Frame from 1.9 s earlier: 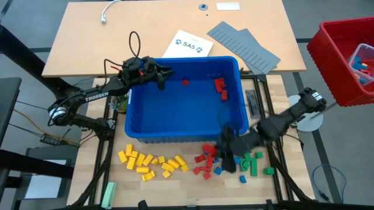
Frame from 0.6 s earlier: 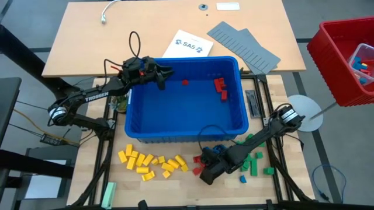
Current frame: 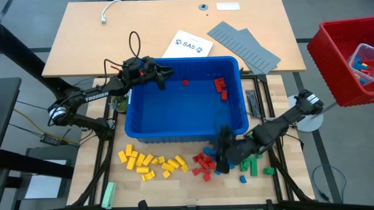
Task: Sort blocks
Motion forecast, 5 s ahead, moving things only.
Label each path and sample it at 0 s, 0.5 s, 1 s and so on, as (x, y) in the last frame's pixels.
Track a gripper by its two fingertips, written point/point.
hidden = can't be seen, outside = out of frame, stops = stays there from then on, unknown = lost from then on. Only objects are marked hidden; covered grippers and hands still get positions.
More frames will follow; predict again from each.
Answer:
robot's right gripper: (207, 156)/(208, 146) (198, 131)/(200, 121) (200, 89)/(205, 78) (213, 81)/(216, 71) (221, 95)/(221, 86) (225, 99)/(224, 90) (206, 102)/(205, 93) (221, 97)/(221, 88) (227, 98)/(227, 90) (211, 98)/(210, 92) (205, 101)/(202, 93)

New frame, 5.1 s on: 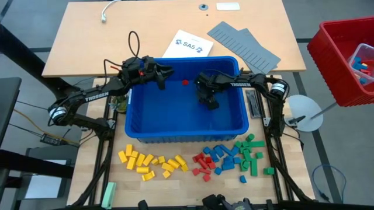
red rectangular block: hidden hidden hidden (219, 154) hidden hidden (210, 167) stops
robot's right gripper: (205, 102)/(202, 93) (205, 101)/(203, 97) (206, 96)/(205, 92) (217, 136)/(216, 131) (217, 167)/(216, 162) (209, 168)/(208, 160) (212, 153)/(212, 141) (206, 96)/(212, 86) (208, 83)/(215, 76) (211, 88)/(217, 82) (211, 93)/(216, 88)

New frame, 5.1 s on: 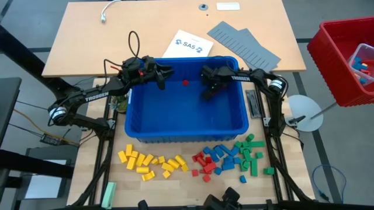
long red block: (214, 89) hidden (205, 96) (200, 96) (200, 96) (199, 96) (199, 96) (195, 91) (194, 102) (202, 142) (207, 166)
robot's right gripper: (209, 94)/(214, 89) (202, 97)/(207, 93) (204, 95)/(210, 92) (194, 94)/(199, 91) (197, 91)/(201, 88) (196, 92)/(202, 89) (194, 96)/(201, 92) (195, 94)/(198, 92) (193, 96)/(193, 93) (210, 152)/(209, 148) (208, 172)/(208, 167)

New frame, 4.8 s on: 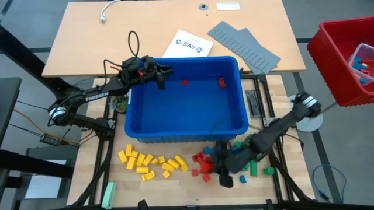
red arch block: (221, 82) (221, 82) (221, 82) hidden hidden hidden hidden hidden hidden (213, 112) (210, 147)
robot's right gripper: (208, 169)/(208, 164) (206, 172)/(207, 165) (208, 169)/(206, 158) (198, 104)/(201, 92) (215, 87)/(216, 78) (221, 89)/(221, 81) (224, 91)/(224, 85) (224, 89)/(224, 88) (217, 86)/(217, 86) (216, 114)/(216, 114) (214, 155)/(214, 154)

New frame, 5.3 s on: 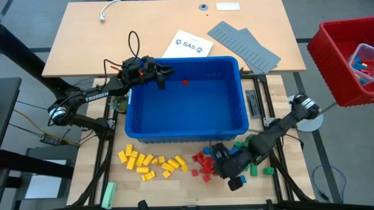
long red block: (210, 168) hidden hidden (230, 201) (233, 205) stops
robot's right gripper: (213, 171)/(213, 170) (207, 170)/(207, 169) (204, 164)/(203, 159) (194, 137)/(193, 129) (193, 110)/(195, 99) (192, 90)/(197, 79) (185, 84)/(190, 76) (180, 84)/(185, 79) (182, 82)/(188, 80) (179, 83)/(185, 81) (184, 87)/(190, 84)

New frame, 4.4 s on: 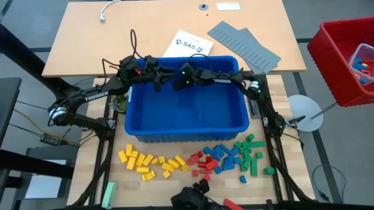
robot's left gripper: (175, 70)/(176, 74) (175, 71)/(176, 75) (175, 71)/(176, 75) (175, 72)/(176, 75) (175, 73)/(176, 76) (175, 71)/(176, 75) (173, 71)/(176, 74) (183, 84)/(187, 86) (184, 83)/(189, 85) (183, 83)/(188, 84) (191, 88)/(194, 91)
robot's right gripper: (178, 82)/(184, 81) (182, 87)/(188, 84) (181, 80)/(187, 78) (182, 81)/(188, 80) (183, 83)/(190, 81) (182, 80)/(188, 79) (209, 51)/(216, 46) (233, 47)/(241, 41) (231, 55)/(239, 50) (233, 52)/(242, 47) (234, 53)/(242, 48)

